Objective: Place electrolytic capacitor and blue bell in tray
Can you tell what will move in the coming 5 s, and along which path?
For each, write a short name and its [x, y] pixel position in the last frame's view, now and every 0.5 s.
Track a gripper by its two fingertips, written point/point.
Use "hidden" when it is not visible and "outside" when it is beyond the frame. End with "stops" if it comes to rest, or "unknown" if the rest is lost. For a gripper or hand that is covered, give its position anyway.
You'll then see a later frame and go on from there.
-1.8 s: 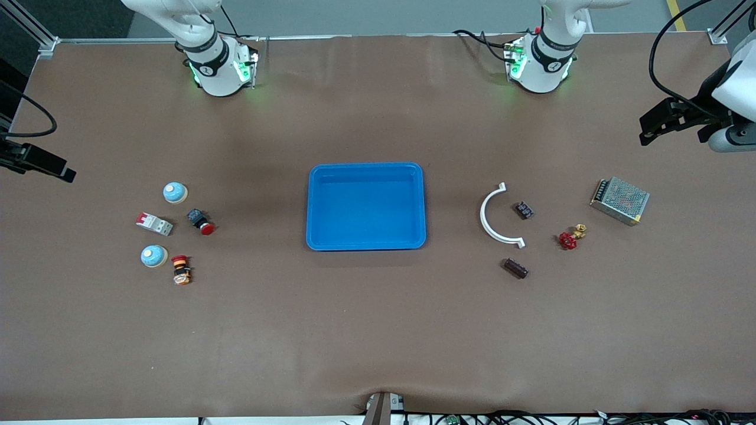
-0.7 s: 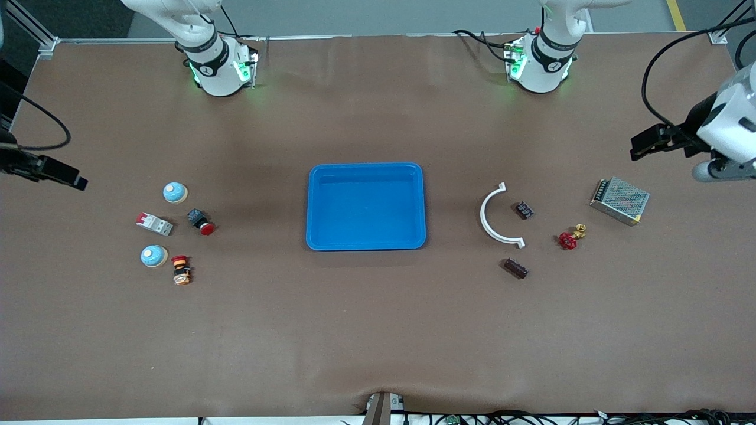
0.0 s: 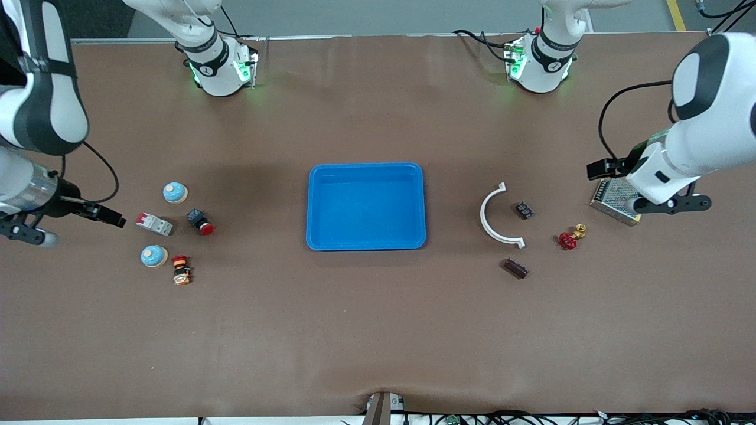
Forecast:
blue bell: [154, 256] [154, 256] [154, 256] [154, 256] [154, 256] [155, 255] [167, 252] [210, 248] [272, 237] [317, 218] [335, 204]
short black electrolytic capacitor: [523, 210] [523, 210] [523, 210] [523, 210] [523, 210] [523, 210] [523, 210] [520, 211] [484, 204] [435, 199] [403, 198]
robot's left gripper: [592, 176]/[633, 174] [564, 187]/[601, 183] [550, 182]/[585, 178] [541, 186]/[574, 179] [527, 202]/[554, 191] [514, 213]/[535, 201] [515, 212]/[529, 204] [518, 211]/[527, 206] [483, 206]/[492, 200] [437, 200]/[446, 193] [399, 197]/[406, 190]
robot's right gripper: [89, 214]/[122, 224] [116, 231]/[147, 239] [129, 245]/[159, 252] [131, 252]/[160, 258] [134, 253]/[163, 260] [141, 255]/[160, 260] [143, 250]/[163, 255] [203, 243]/[218, 258] [263, 232]/[275, 250] [321, 204]/[331, 222] [329, 196]/[339, 211]

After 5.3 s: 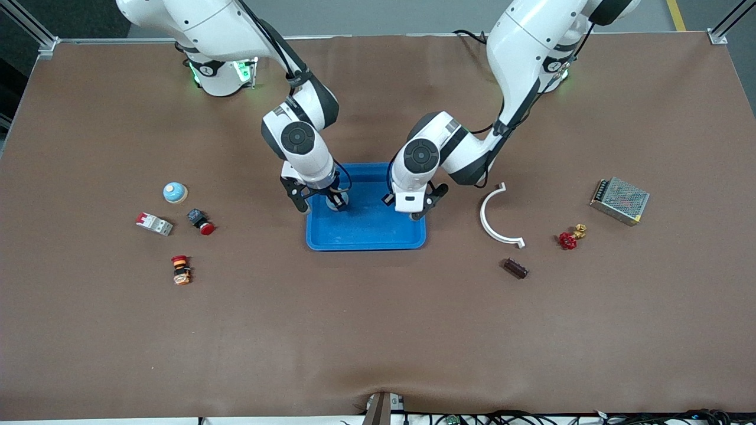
long dark brown electrolytic capacitor: [515, 268] [515, 268] [515, 268] [515, 268] [515, 268] [515, 268] [515, 268] [504, 268] [469, 259] [424, 240] [405, 228]
robot's left gripper: [393, 197]/[400, 189] [389, 203]/[404, 187] [406, 224]/[427, 201] [467, 253]/[489, 230] [497, 275]/[516, 252] [507, 281]/[523, 260] [509, 277]/[521, 263] [506, 275]/[512, 268] [469, 264]/[475, 257] [429, 243]/[435, 235] [400, 221]/[405, 213]
robot's right gripper: [331, 191]/[341, 206] [332, 187]/[343, 202] [332, 186]/[342, 200] [329, 181]/[343, 202] [317, 177]/[336, 199] [252, 189]/[280, 209] [191, 202]/[226, 211] [151, 206]/[185, 208] [154, 199]/[184, 200] [146, 197]/[176, 198] [158, 196]/[186, 197]

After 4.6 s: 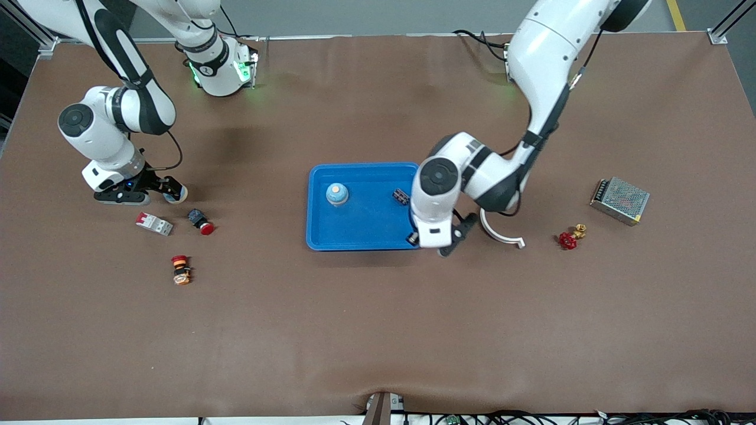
blue bell: [175, 192] [175, 192] [175, 192] [175, 192] [175, 192] [195, 189] [229, 189] [277, 195] [308, 205] [323, 214] [337, 222]
long dark brown electrolytic capacitor: [417, 237] [403, 226] [391, 217] stops
robot's left gripper: [422, 238]/[428, 231] [399, 220]/[405, 212] [392, 218]/[396, 210] [388, 225]/[397, 206] [404, 244]/[421, 215] [460, 248]/[485, 220] [532, 220]/[567, 195] [581, 189]/[626, 176] [629, 154]/[679, 148] [635, 149]/[685, 143] [630, 148]/[681, 143]
robot's right gripper: [147, 197]/[177, 198] [159, 197]/[187, 198] [161, 196]/[189, 197] [165, 198]/[184, 198] [166, 198]/[185, 199] [180, 196]/[198, 200] [219, 189]/[237, 197] [266, 192]/[282, 204] [308, 206]/[322, 220] [327, 216]/[339, 231] [329, 218]/[342, 232]

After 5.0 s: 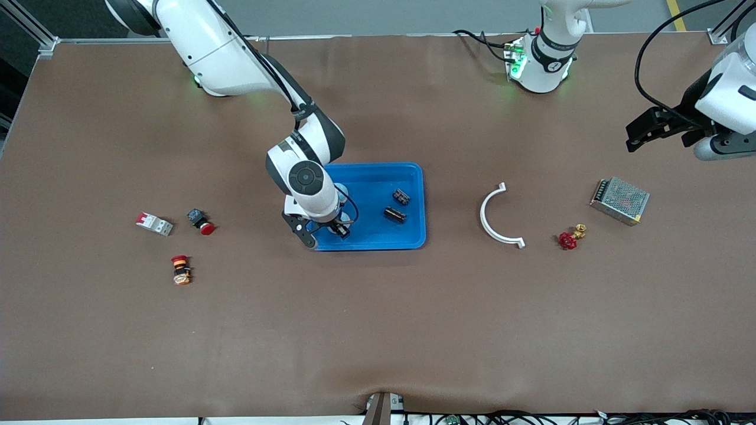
robot's right gripper: [329, 218]/[342, 232] [328, 219]/[341, 233] [323, 215]/[343, 236] [321, 212]/[341, 234] [306, 210]/[329, 231] [226, 218]/[260, 230] [143, 231]/[180, 234] [89, 222]/[130, 226] [45, 184]/[94, 189] [24, 166]/[77, 172] [30, 165]/[80, 170]

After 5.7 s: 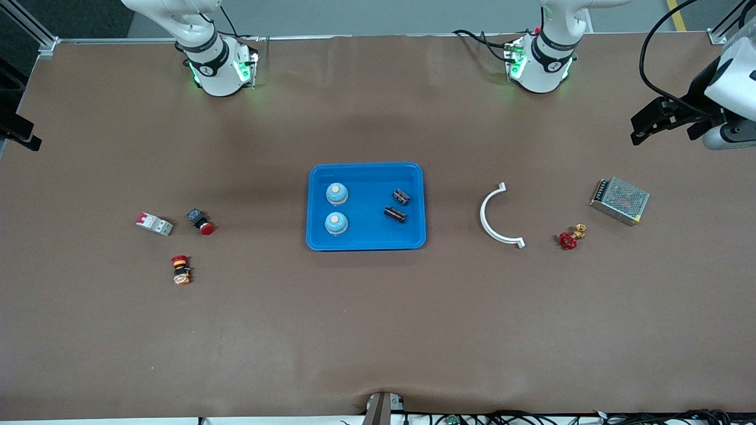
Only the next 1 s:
robot's right gripper: outside/[39, 147] outside/[38, 148] outside/[38, 166]

